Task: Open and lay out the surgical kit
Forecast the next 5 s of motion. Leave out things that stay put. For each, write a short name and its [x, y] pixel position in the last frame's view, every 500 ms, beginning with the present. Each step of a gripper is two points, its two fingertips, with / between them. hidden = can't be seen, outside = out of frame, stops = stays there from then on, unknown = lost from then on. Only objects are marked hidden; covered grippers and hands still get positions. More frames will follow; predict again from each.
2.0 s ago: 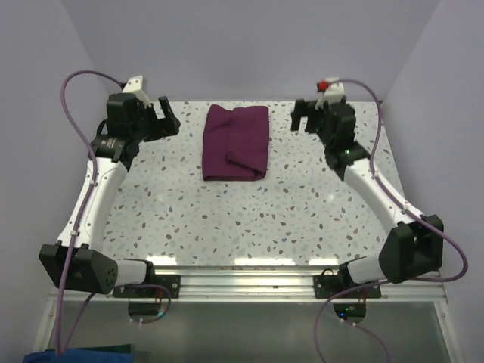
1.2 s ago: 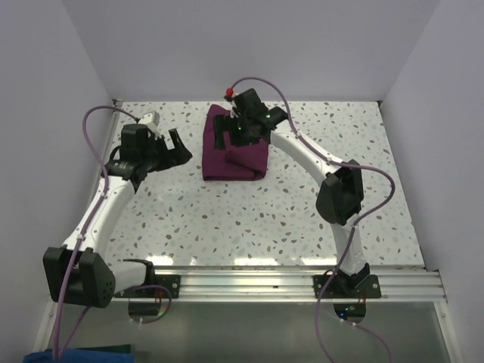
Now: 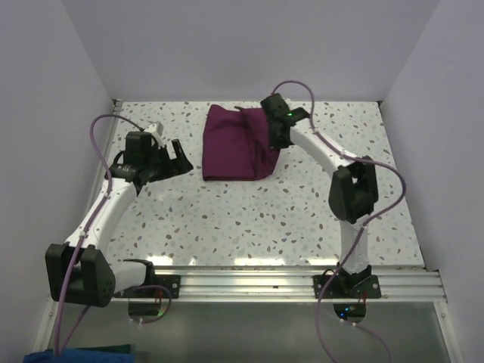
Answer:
purple cloth wrap: [239, 144] [268, 150] [268, 149] [268, 149] [263, 149] [245, 151] stops
robot's left gripper: [169, 173]/[192, 166] [219, 160]/[242, 160] [254, 172]/[276, 178] [257, 175]/[257, 175] [211, 143]/[213, 143] [163, 192]/[189, 186] [157, 205]/[183, 198] [158, 206]/[184, 199] [162, 206]/[188, 200] stops
robot's right gripper: [281, 147]/[281, 147] [309, 176]/[334, 177] [318, 152]/[345, 156] [316, 159]/[342, 163] [308, 138]/[334, 143] [290, 125]/[312, 131] [300, 109]/[318, 117] [296, 120]/[311, 125] [298, 123]/[303, 124] [297, 123]/[309, 126] [301, 125]/[306, 126]

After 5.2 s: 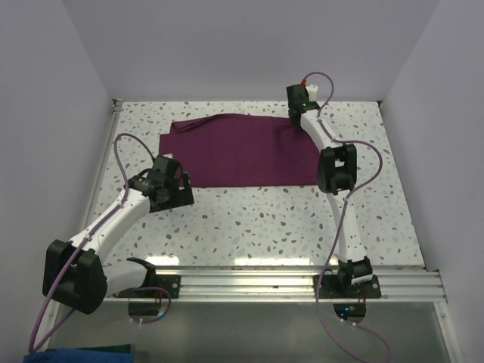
robot's left gripper: [164, 207]/[190, 202] [167, 207]/[193, 202] [172, 210]/[198, 207] [172, 212]/[198, 209] [172, 212]/[198, 209] [171, 211]/[197, 208] [168, 210]/[196, 205] [160, 220]/[188, 213] [159, 223]/[187, 216] [162, 220]/[189, 214] [161, 219]/[189, 212]
robot's right gripper: [302, 124]/[308, 125] [301, 123]/[313, 125] [302, 122]/[315, 124] [306, 124]/[309, 124] [308, 124]/[308, 124] [309, 106]/[309, 106] [307, 107]/[318, 111] [303, 120]/[311, 123] [308, 121]/[308, 122] [308, 121]/[308, 121] [293, 120]/[302, 123]

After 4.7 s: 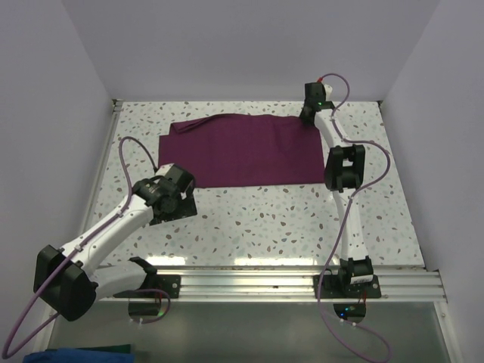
purple cloth wrap: [244, 152] [244, 152] [244, 152] [244, 152] [242, 153] [242, 153] [242, 153] [242, 153] [242, 153] [239, 167] [238, 186]
robot's left gripper: [162, 220]/[189, 214] [161, 219]/[189, 212] [161, 218]/[189, 212] [162, 217]/[189, 211] [168, 213]/[195, 208] [173, 204]/[200, 201] [173, 203]/[200, 201] [171, 203]/[199, 202] [174, 191]/[202, 190] [183, 140]/[211, 138] [186, 134]/[212, 131]
robot's right gripper: [305, 121]/[307, 122] [295, 121]/[300, 123] [298, 124]/[298, 124] [281, 147]/[281, 147] [263, 165]/[283, 168] [259, 167]/[280, 168] [262, 183]/[271, 182] [270, 182]/[270, 182] [271, 170]/[271, 170] [277, 208]/[277, 208] [304, 265]/[329, 265]

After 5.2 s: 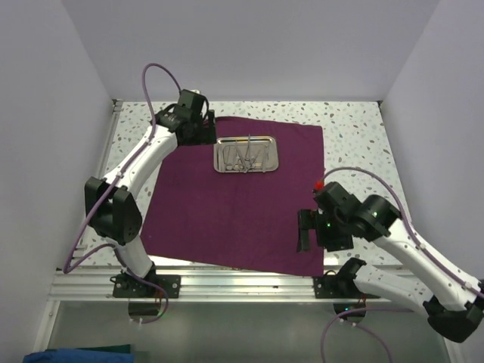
robot's left gripper: [185, 143]/[211, 141] [191, 138]/[211, 136] [195, 130]/[213, 125] [170, 119]/[191, 112] [155, 131]/[176, 125] [182, 130]/[199, 123] [182, 118]/[198, 107] [156, 114]/[176, 104] [147, 153]/[169, 145] [143, 168]/[167, 158] [141, 178]/[164, 167]
robot's right gripper: [299, 250]/[327, 249] [291, 230]/[321, 228] [280, 213]/[309, 210] [279, 203]/[308, 200] [293, 179]/[319, 186] [300, 187]/[326, 193] [303, 193]/[329, 200] [296, 183]/[320, 191] [308, 172]/[329, 184] [316, 176]/[325, 181] [318, 170]/[318, 170]

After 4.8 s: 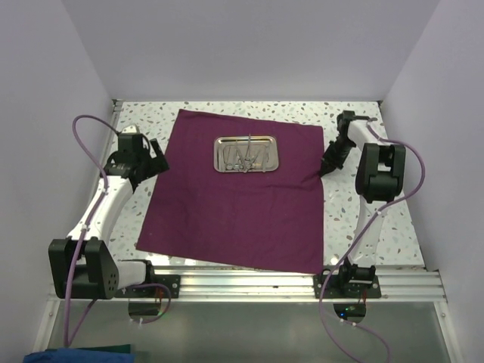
purple cloth wrap: [238, 193] [248, 187] [254, 184] [259, 183] [256, 184] [252, 187] stops
steel instrument tray: [246, 154] [246, 151] [249, 148] stops
steel tweezers: [265, 157] [266, 151] [268, 147] [269, 144] [270, 145] [270, 148] stops
robot's left gripper: [141, 175]/[164, 165] [143, 179]/[167, 168] [145, 179]/[169, 169] [155, 180]/[178, 170] [166, 177]/[190, 169] [166, 176]/[190, 168] [167, 170]/[191, 163] [172, 177]/[196, 173] [168, 185]/[192, 181] stops
robot's right gripper: [320, 176]/[320, 176] [317, 152]/[317, 152] [325, 144]/[325, 145] [324, 174]/[345, 188] [325, 202]/[340, 212] [310, 228]/[325, 238] [315, 181]/[338, 195] [275, 128]/[290, 133] [270, 141]/[278, 143] [265, 155]/[274, 156] [270, 159]/[273, 159]

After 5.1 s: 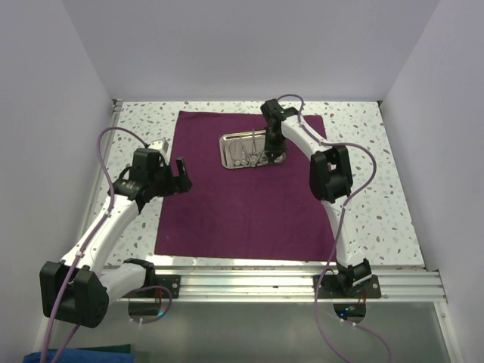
steel tweezers: [271, 150] [272, 149] [293, 160] [310, 214] [306, 218] stops
robot's right gripper: [271, 159]/[273, 159] [273, 153]/[275, 153] [292, 167]/[294, 168] [308, 222]/[310, 222] [299, 203]/[326, 208] [272, 152]/[298, 156] [257, 142]/[276, 146] [259, 141]/[271, 145] [251, 146]/[261, 149] [244, 143]/[255, 146] [247, 140]/[260, 143]

